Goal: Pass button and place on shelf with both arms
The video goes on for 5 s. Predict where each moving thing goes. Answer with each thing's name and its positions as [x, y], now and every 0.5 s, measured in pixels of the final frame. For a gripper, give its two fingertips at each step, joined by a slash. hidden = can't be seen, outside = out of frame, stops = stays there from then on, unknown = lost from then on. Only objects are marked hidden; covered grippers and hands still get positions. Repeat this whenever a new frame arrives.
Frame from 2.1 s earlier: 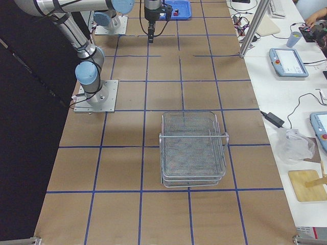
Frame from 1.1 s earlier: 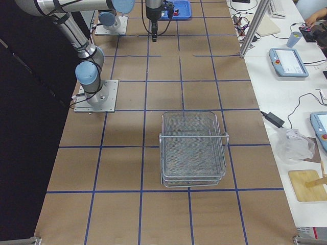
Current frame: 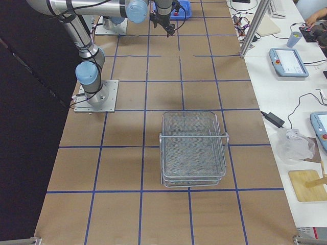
red push button: [176, 12] hidden hidden hidden hidden [188, 11] [186, 14] [182, 19] [179, 23] [179, 22] hidden
robot's left gripper: outside [185, 8]/[175, 7] [183, 11]/[175, 10] [181, 10]/[177, 10] [183, 5]/[179, 4] [189, 6]/[185, 6] [186, 11]/[182, 11] [181, 15]/[176, 16] [178, 19]/[173, 19] stops
robot's right gripper: [156, 28]/[167, 36] [156, 33]/[168, 42] [156, 34]/[168, 43] [156, 34]/[168, 43] [157, 34]/[169, 43] [159, 37]/[172, 45] [162, 39]/[175, 46] [163, 39]/[178, 45] [161, 33]/[175, 40] [163, 27]/[177, 33] [164, 27]/[178, 30]

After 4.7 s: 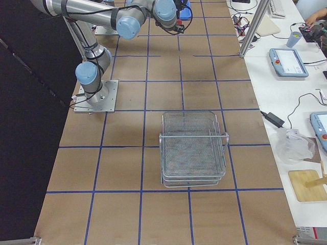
red push button: [179, 21] hidden hidden hidden hidden [174, 23] [174, 23] [174, 23] [174, 24] [175, 28] [176, 33]
robot's left gripper: [178, 18]/[173, 18] [178, 18]/[173, 18] [177, 18]/[172, 18] [175, 19]/[170, 20] [175, 19]/[170, 19] [175, 19]/[170, 19] [175, 19]/[170, 19] [175, 19]/[170, 19] [175, 19]/[170, 19] [179, 16]/[168, 17] [181, 4]/[169, 6]
robot's right gripper: [164, 27]/[178, 32] [165, 27]/[179, 30] [168, 26]/[183, 28] [170, 23]/[185, 25] [169, 22]/[184, 24] [167, 22]/[182, 23] [167, 22]/[181, 24] [168, 22]/[179, 24] [170, 23]/[176, 24] [171, 23]/[176, 24] [173, 33]/[178, 34]

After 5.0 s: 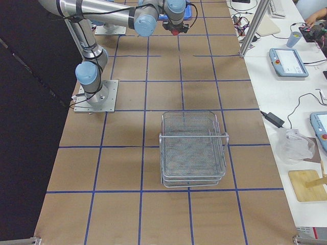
red push button: [175, 31] [180, 57] [184, 83] [184, 101] [179, 112] [175, 123] stops
robot's left gripper: [181, 5]/[169, 7] outside outside outside outside outside stops
robot's right gripper: [172, 32]/[178, 33] [178, 55]/[184, 57] [182, 82]/[188, 85] [187, 102]/[192, 106] [185, 112]/[189, 117] [180, 114]/[188, 123] [176, 110]/[186, 123] [171, 85]/[176, 100] [168, 49]/[167, 61] [160, 38]/[157, 48] [155, 35]/[153, 44]

